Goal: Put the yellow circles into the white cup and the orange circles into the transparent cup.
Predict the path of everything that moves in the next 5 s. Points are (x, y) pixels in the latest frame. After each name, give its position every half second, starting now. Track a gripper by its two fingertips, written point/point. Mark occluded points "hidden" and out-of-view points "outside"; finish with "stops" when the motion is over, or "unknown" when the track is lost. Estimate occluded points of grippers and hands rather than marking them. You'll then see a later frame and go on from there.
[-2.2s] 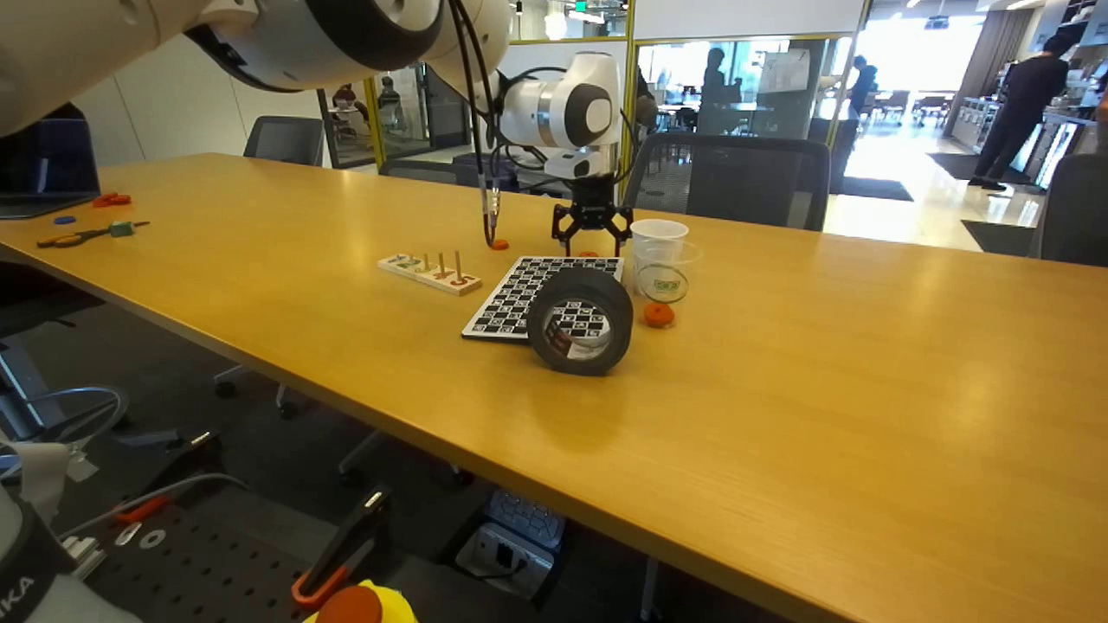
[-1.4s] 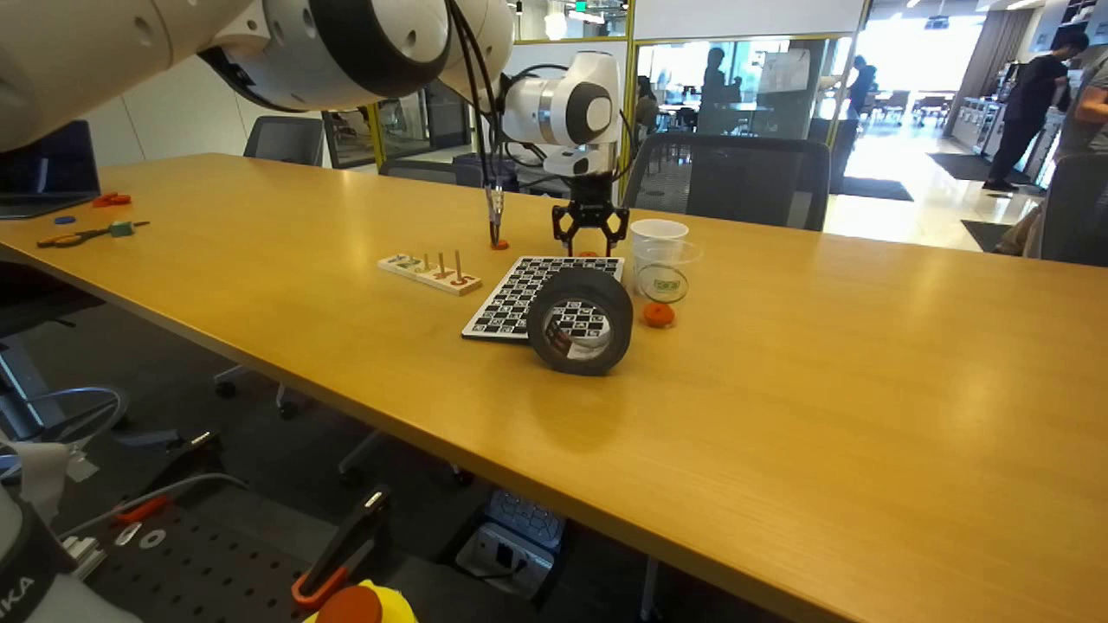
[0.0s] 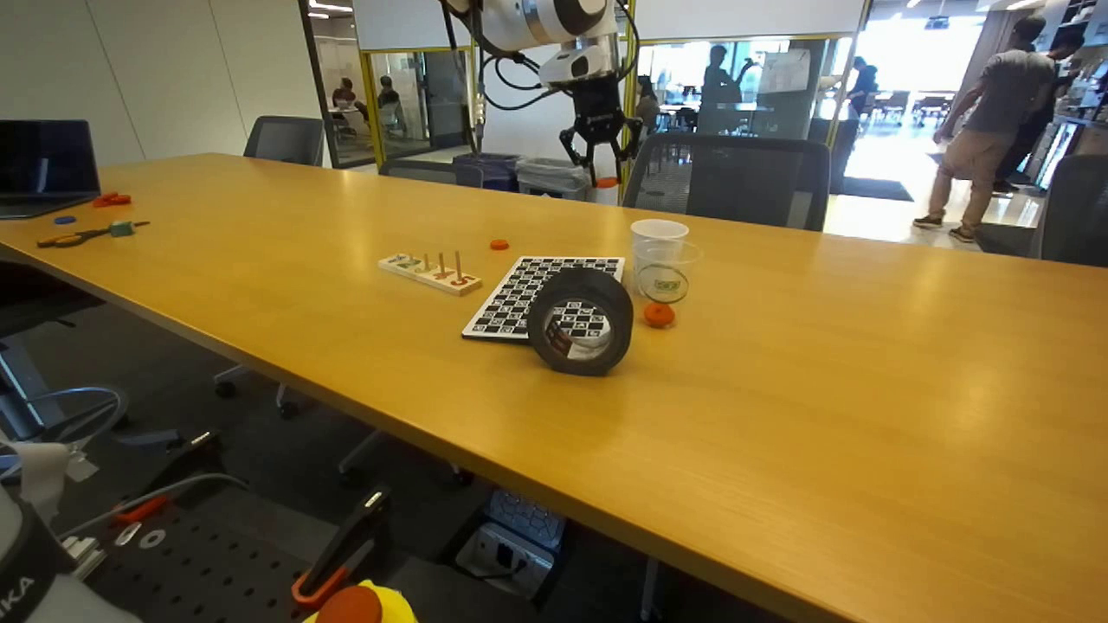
orange circle: (606, 182) (625, 201) (642, 233) (642, 241) (644, 237) (646, 248) (651, 270) (655, 293) stops
gripper: (597, 187)/(619, 183) (614, 205)/(639, 202) (631, 240)/(660, 237) (629, 247)/(659, 243) (629, 240)/(658, 235) (634, 243)/(664, 238) (640, 244)/(669, 239) (625, 234)/(688, 221) (554, 183)/(606, 157) (467, 175)/(511, 159) (475, 216)/(516, 206)

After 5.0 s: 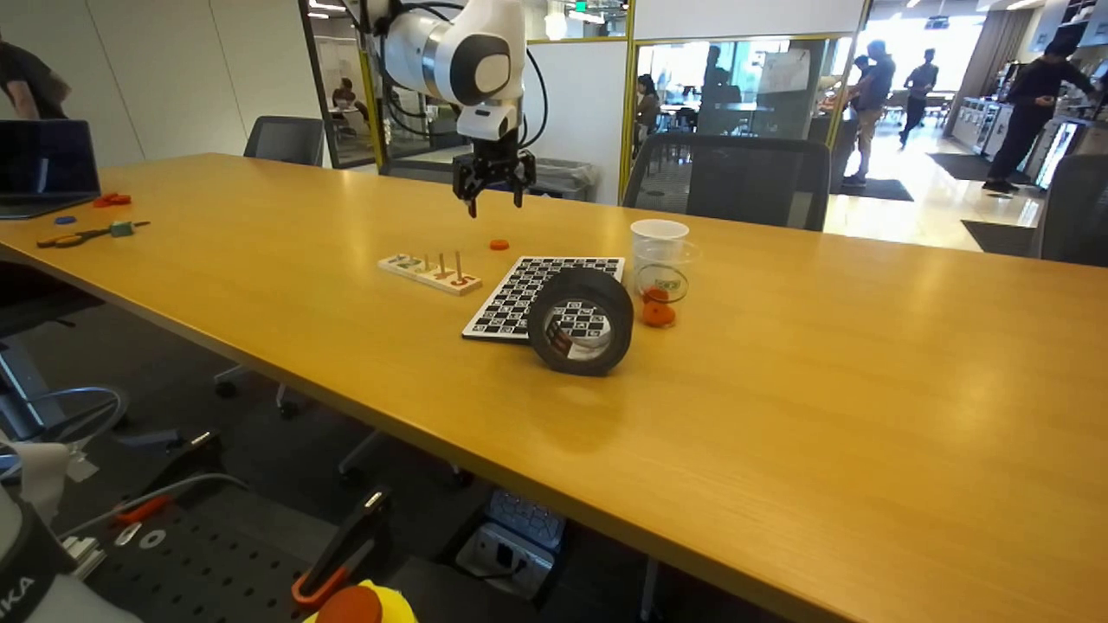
orange circle: (499, 244) (499, 244) (499, 244) (499, 244) (499, 244) (502, 243) (516, 240) (532, 235) (567, 200) (594, 193) (613, 218)
gripper: (475, 216)/(516, 206) (483, 226)/(522, 216) (476, 235)/(514, 226) (478, 244)/(515, 235) (484, 248)/(521, 239) (487, 250)/(520, 242) (496, 249)/(512, 245) (527, 240)/(544, 235) (565, 199)/(583, 192) (587, 193)/(609, 186) (604, 225)/(631, 217)

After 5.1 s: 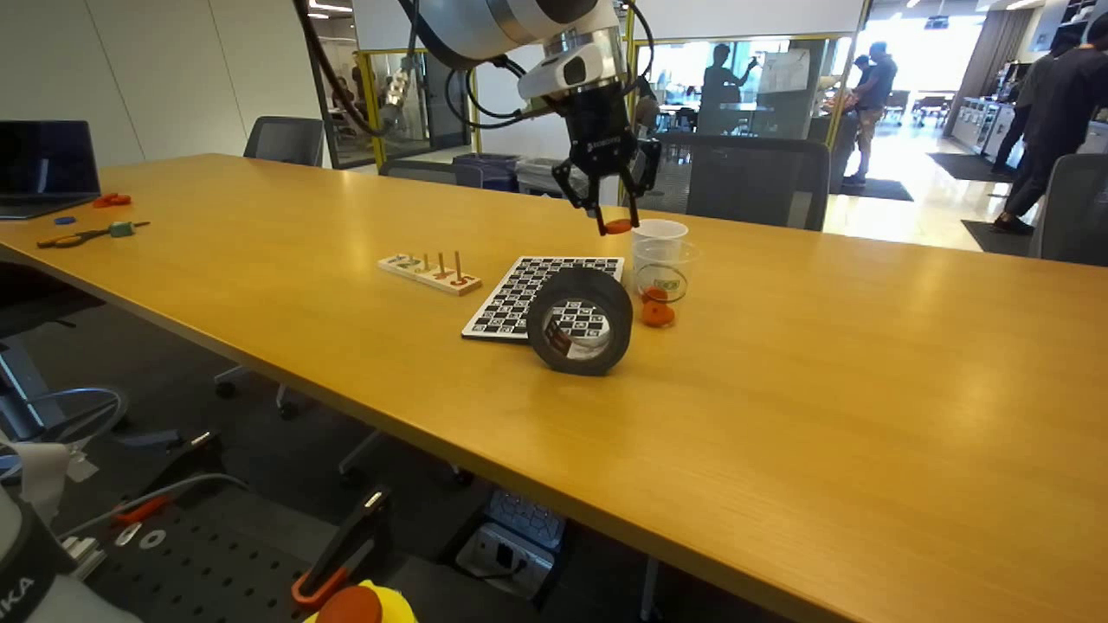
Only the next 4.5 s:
orange circle: (618, 225) (623, 223) (637, 227) (645, 238) (653, 237) (661, 302) stops
gripper: (606, 233)/(634, 226) (610, 233)/(639, 224) (623, 236)/(652, 227) (632, 247)/(661, 239) (639, 245)/(668, 238) (625, 241)/(687, 224) (576, 213)/(637, 190) (459, 170)/(523, 147) (346, 154)/(414, 136) (337, 158)/(380, 140)

